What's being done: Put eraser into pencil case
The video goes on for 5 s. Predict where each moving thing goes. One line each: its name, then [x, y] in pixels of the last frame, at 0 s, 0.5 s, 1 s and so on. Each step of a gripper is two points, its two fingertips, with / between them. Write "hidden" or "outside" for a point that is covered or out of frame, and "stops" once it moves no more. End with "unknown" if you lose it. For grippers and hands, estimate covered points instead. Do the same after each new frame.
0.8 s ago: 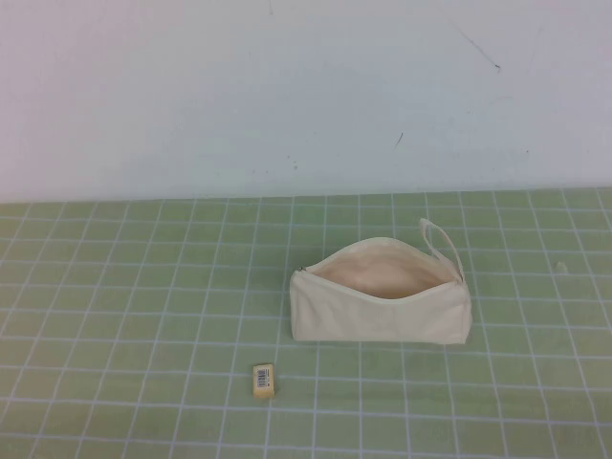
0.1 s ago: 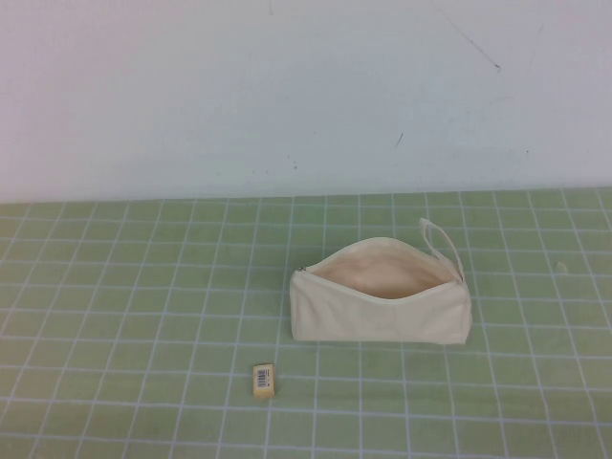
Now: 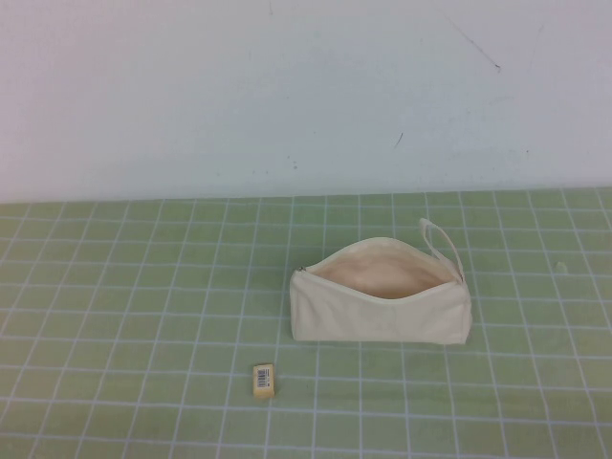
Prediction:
small yellow eraser: [263, 381] [263, 381] [263, 381] [263, 381] [263, 381] [263, 381] [263, 381] [263, 381] [260, 383] [312, 226] hidden
robot's left gripper: outside outside outside outside [53, 329]/[53, 329] [129, 295]/[129, 295] [234, 346]/[239, 349] [248, 379]/[294, 386] [266, 381]/[282, 384] [309, 227]/[328, 231] [357, 223]/[374, 229]

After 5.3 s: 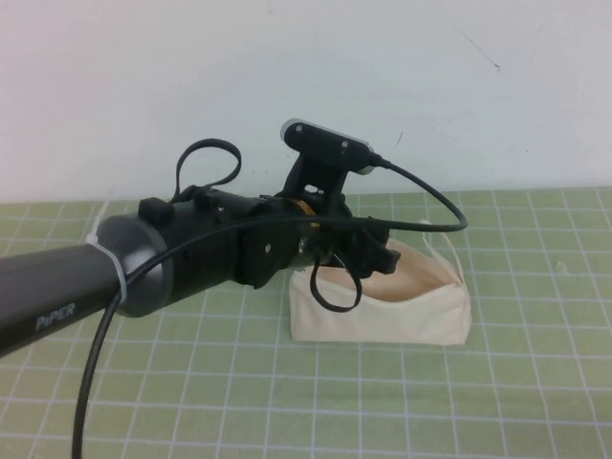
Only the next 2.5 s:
robot's left gripper: [349, 218]/[394, 234] [310, 221]/[312, 222] [183, 333]/[184, 333] [54, 352]/[54, 352] outside outside

